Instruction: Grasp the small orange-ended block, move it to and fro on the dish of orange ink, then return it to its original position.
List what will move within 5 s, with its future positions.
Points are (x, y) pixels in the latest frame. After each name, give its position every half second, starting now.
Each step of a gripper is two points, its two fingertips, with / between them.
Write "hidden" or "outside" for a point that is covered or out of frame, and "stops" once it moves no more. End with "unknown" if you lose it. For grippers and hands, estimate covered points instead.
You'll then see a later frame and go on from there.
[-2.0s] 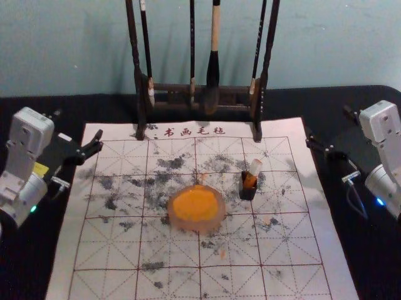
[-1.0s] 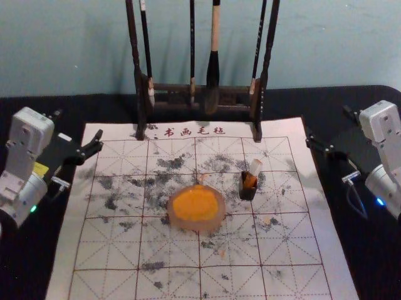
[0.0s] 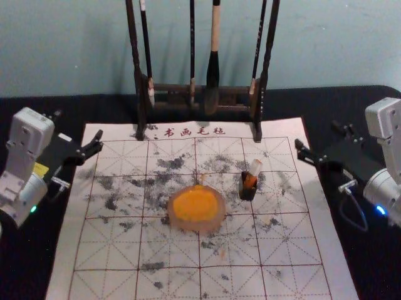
small orange-ended block: (252, 176) (252, 176) (252, 176) (252, 176) (252, 176) (252, 176) (251, 176) (252, 171) (251, 164) (236, 153) (209, 175)
robot's right gripper: (297, 141)/(332, 123) (265, 160)/(296, 150) (243, 167)/(275, 161) (238, 167)/(269, 161) (238, 167)/(270, 161) (244, 165)/(264, 161) (252, 164)/(258, 163) (253, 164)/(258, 163) (257, 146)/(262, 145) (236, 142)/(239, 137) (206, 167)/(209, 162)

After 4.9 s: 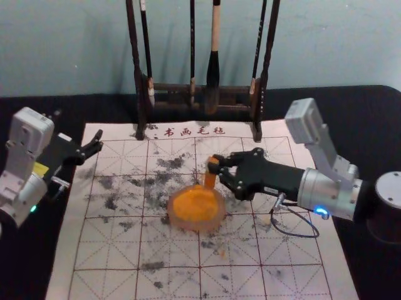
small orange-ended block: (211, 172) (202, 184) (198, 184) (196, 185) (198, 187) (200, 187) (205, 191) (203, 198) (196, 200) (194, 194) (192, 188)
robot's right gripper: (210, 162)/(213, 158) (200, 173)/(203, 169) (195, 171)/(198, 167) (193, 173)/(196, 169) (194, 174)/(197, 170) (197, 174)/(200, 170) (203, 178)/(205, 174) (201, 186)/(204, 182) (191, 189)/(194, 185) (184, 185)/(187, 180) (187, 177)/(189, 173)

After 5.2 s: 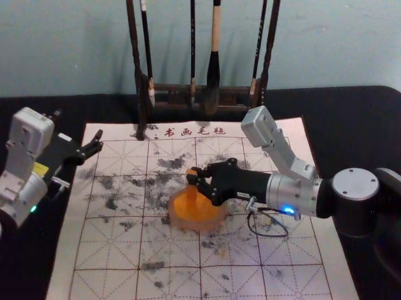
small orange-ended block: (192, 186) (199, 184) (202, 185) (202, 185) (202, 185) (205, 189) (207, 194) (198, 199) (196, 194) (194, 190) (196, 187)
robot's right gripper: (189, 176)/(192, 171) (199, 173)/(201, 169) (204, 176)/(207, 172) (202, 175)/(205, 171) (201, 174)/(204, 170) (204, 178)/(207, 174) (206, 184)/(209, 180) (198, 188)/(200, 183) (187, 187)/(190, 182) (187, 180)/(190, 175) (196, 175)/(198, 171)

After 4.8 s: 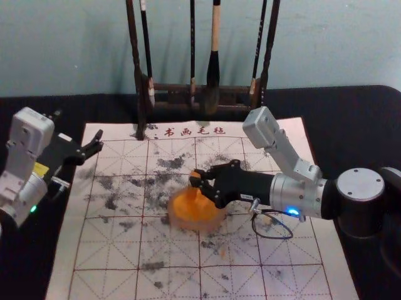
small orange-ended block: (193, 187) (202, 186) (206, 189) (205, 196) (197, 199) (190, 199) (189, 193) (194, 189) (197, 185) (207, 170) (234, 152)
robot's right gripper: (192, 177)/(195, 172) (200, 176)/(203, 172) (205, 179)/(207, 175) (204, 186)/(207, 181) (197, 188)/(199, 184) (190, 189)/(192, 184) (188, 183)/(190, 179) (192, 178)/(195, 174) (197, 175)/(199, 171) (204, 161)/(207, 157) (233, 141)/(237, 137)

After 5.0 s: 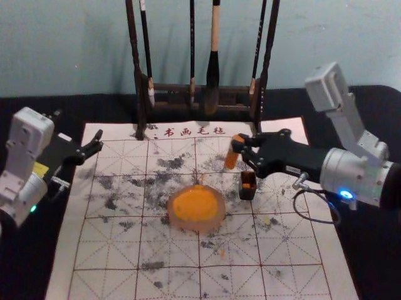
small orange-ended block: (234, 152) (259, 163) (258, 167) (254, 167) (251, 172) (250, 178) stops
robot's right gripper: (233, 141)/(237, 137) (260, 150)/(264, 147) (258, 155)/(263, 152) (254, 156)/(259, 153) (251, 161)/(255, 158) (250, 168)/(254, 165) (249, 168)/(254, 164) (240, 171)/(260, 158) (240, 157)/(273, 137) (279, 147)/(316, 132) (277, 161)/(313, 145)

